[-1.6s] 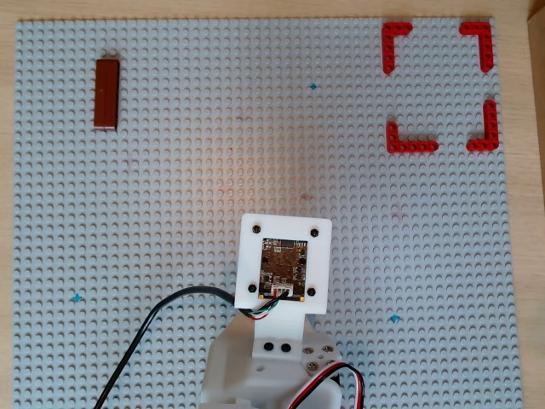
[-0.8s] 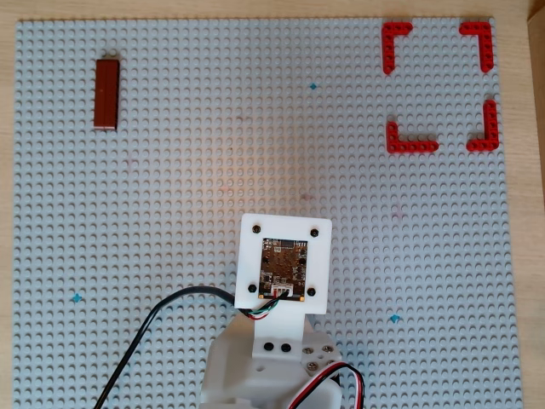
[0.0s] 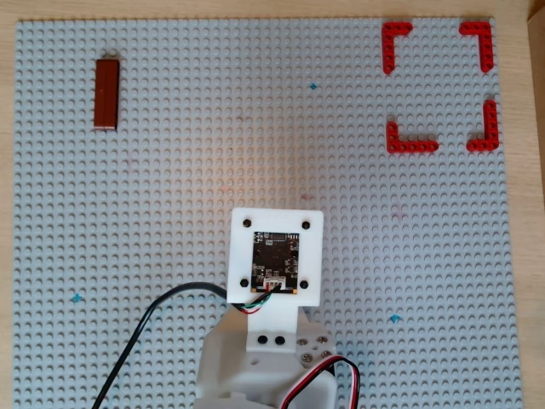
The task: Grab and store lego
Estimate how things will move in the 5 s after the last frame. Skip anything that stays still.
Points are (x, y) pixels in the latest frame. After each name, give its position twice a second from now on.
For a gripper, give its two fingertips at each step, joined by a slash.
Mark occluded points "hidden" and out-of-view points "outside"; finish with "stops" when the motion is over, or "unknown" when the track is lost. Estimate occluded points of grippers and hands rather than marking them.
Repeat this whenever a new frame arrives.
white robot gripper: (265, 264)/(276, 265) (221, 219)/(232, 220) (156, 157)/(168, 157) (88, 98)/(107, 96) (73, 93)/(104, 90) (76, 103)/(117, 101) (89, 101)/(133, 99) (92, 100)/(129, 99) (96, 92)/(121, 91) (91, 71)/(116, 71) (109, 53)/(134, 53)

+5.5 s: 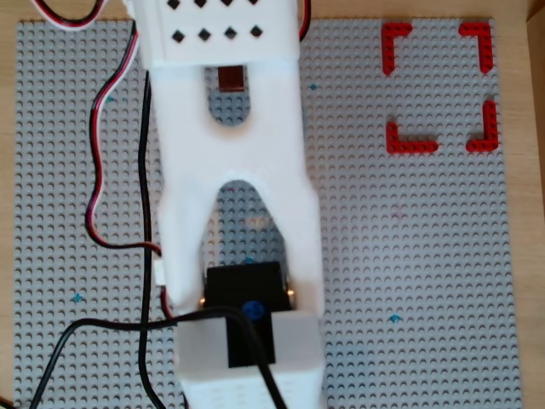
white robot gripper: (219, 54)/(244, 54) (302, 52)/(327, 53) (378, 53)/(404, 56) (430, 66)/(456, 69) (451, 69)/(476, 72) (450, 66)/(475, 69) (448, 63)/(473, 66) (440, 69)/(464, 72) (427, 81)/(451, 84) (419, 89)/(447, 92) (417, 89)/(454, 94)

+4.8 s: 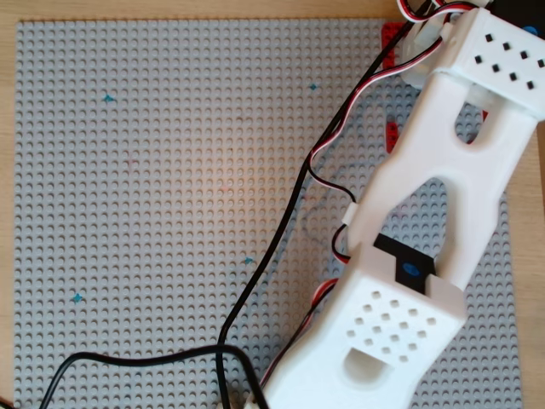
white robot gripper: (417, 89)/(453, 94) (416, 89)/(456, 94) (399, 81)/(438, 85) (381, 72)/(421, 77) (322, 144)/(351, 147) (286, 230)/(300, 231) (268, 254)/(279, 255) (268, 250)/(279, 251) (269, 272)/(280, 273) (256, 269)/(267, 269) (260, 269)/(271, 269)

